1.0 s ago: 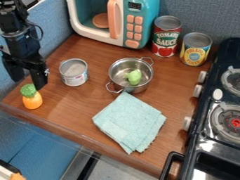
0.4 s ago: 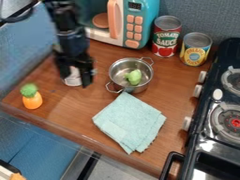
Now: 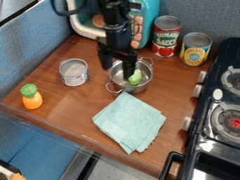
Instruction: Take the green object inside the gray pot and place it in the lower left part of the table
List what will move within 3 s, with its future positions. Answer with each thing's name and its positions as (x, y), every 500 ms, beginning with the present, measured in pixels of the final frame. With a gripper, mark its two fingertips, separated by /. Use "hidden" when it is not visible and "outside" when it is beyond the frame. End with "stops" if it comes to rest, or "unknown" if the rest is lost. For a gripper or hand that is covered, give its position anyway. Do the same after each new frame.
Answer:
light green toy broccoli: (134, 77) (133, 77) (126, 78) (109, 80) (91, 82) (72, 98) (67, 106)
black robot gripper: (107, 69)/(127, 78) (119, 70)/(140, 79) (116, 78)/(135, 85) (99, 80)/(118, 88) (82, 83)/(100, 91) (63, 98)/(81, 107) (56, 104)/(74, 114)

